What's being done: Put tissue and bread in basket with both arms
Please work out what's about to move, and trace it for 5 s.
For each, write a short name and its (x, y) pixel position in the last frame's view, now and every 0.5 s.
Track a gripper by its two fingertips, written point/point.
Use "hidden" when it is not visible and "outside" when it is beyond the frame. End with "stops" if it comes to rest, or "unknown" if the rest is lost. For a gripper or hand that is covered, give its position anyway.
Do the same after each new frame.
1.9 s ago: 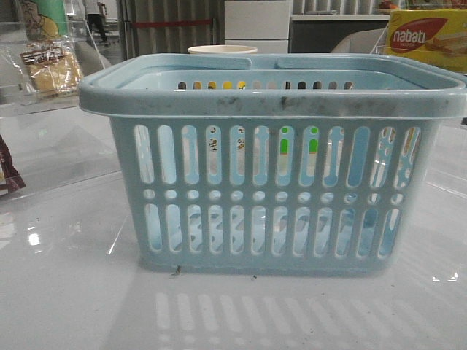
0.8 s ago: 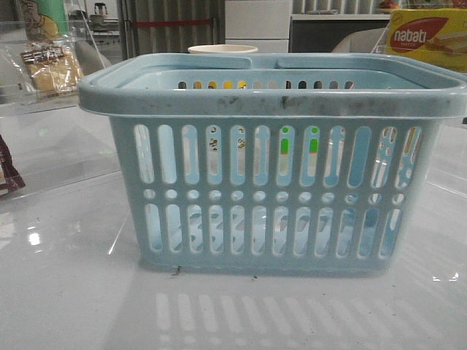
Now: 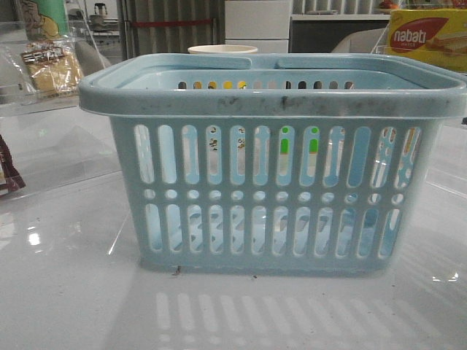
black tissue pack: (466, 119) (466, 119) (466, 119) (466, 119) (466, 119) (466, 119) hidden hidden (328, 28) (301, 86) (313, 172)
right gripper: outside outside outside outside outside (458, 62)/(466, 66) (458, 30)/(466, 33) outside (311, 11)/(350, 17) (288, 70)/(324, 73) (288, 60)/(327, 61)

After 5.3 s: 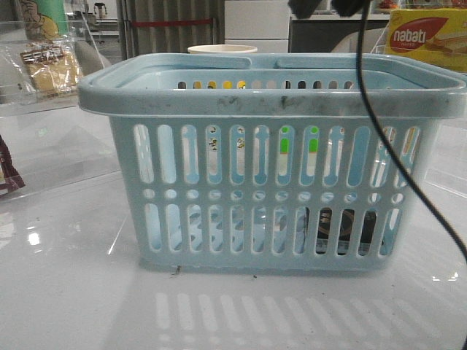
bread in clear wrapper: (50, 69) (50, 69) (50, 69) (50, 69) (50, 69) (50, 69) (50, 69) (47, 57) (42, 42) (206, 1) (229, 36)
left gripper: outside outside outside outside (27, 48)/(0, 51) (53, 58)/(2, 63) (53, 68)/(12, 72) (42, 59)/(18, 60) (32, 39)/(15, 39) outside (231, 47)/(217, 45)

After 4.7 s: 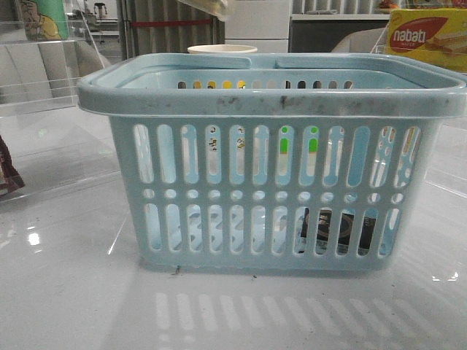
bread in clear wrapper: (206, 1) (242, 57) (247, 90) (250, 124) (253, 159) (254, 172) stops
left gripper: outside (231, 47)/(217, 46) (233, 80)/(219, 78) outside outside outside outside outside outside outside outside

